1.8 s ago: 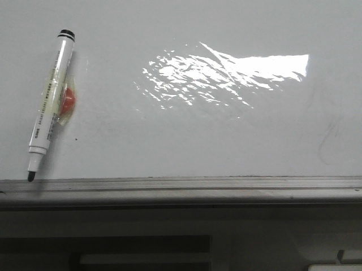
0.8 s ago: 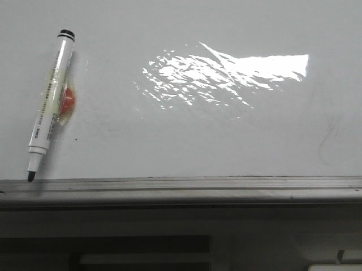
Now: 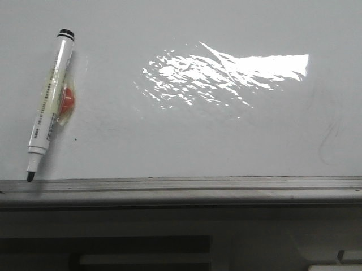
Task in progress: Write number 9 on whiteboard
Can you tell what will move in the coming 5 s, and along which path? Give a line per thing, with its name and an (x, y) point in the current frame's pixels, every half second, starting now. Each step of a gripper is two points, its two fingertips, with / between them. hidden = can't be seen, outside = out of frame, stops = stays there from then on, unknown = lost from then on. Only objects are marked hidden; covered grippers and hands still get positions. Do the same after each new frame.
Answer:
white marker with taped red magnet: (53, 102) (53, 102) (53, 102) (53, 102) (53, 102) (53, 102) (53, 102) (58, 103) (88, 88) (120, 68) (130, 62)
left gripper: outside outside outside outside outside (61, 120)/(35, 110) (66, 128)/(38, 117) (68, 137)/(43, 125) (86, 133)/(63, 115) (112, 121)/(88, 96) (121, 118)/(97, 89)
right gripper: outside outside outside outside outside outside outside outside (310, 53)/(359, 54) (205, 28)/(261, 34) (133, 44)/(176, 47)

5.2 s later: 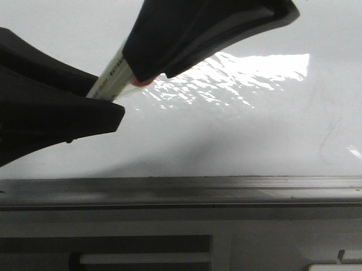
white marker with taped red magnet: (130, 62) (126, 38) (142, 21) (171, 8) (205, 0) (225, 46) (180, 49) (154, 46) (149, 43) (141, 43) (109, 63)
left gripper: (121, 119)/(97, 89) (89, 81)/(69, 54) outside outside outside outside (74, 80)/(55, 51) (129, 110)/(107, 81) (130, 110)/(108, 84) (125, 111)/(102, 85) (110, 120)/(83, 83)
right gripper: (132, 67)/(164, 66) (134, 36)/(166, 40) outside outside outside (231, 52)/(256, 55) (188, 37)/(219, 43) (159, 30)/(195, 43) (154, 27)/(191, 40) (148, 23)/(189, 38) (135, 19)/(194, 41)

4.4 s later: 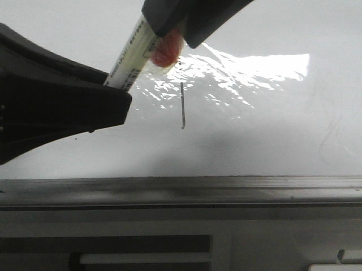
white marker with taped red magnet: (147, 40) (115, 59) (84, 79) (73, 86) (75, 88) stops
left gripper: (128, 109)/(106, 86) (113, 118)/(87, 83) (98, 127)/(69, 81) (93, 130)/(64, 78) (93, 118)/(53, 61) (47, 124)/(31, 59) (0, 135)/(12, 65) outside outside outside outside
right gripper: (151, 24)/(188, 38) (138, 20)/(193, 40) (125, 16)/(198, 43) (120, 15)/(200, 45) (125, 16)/(198, 44) outside outside outside outside outside outside

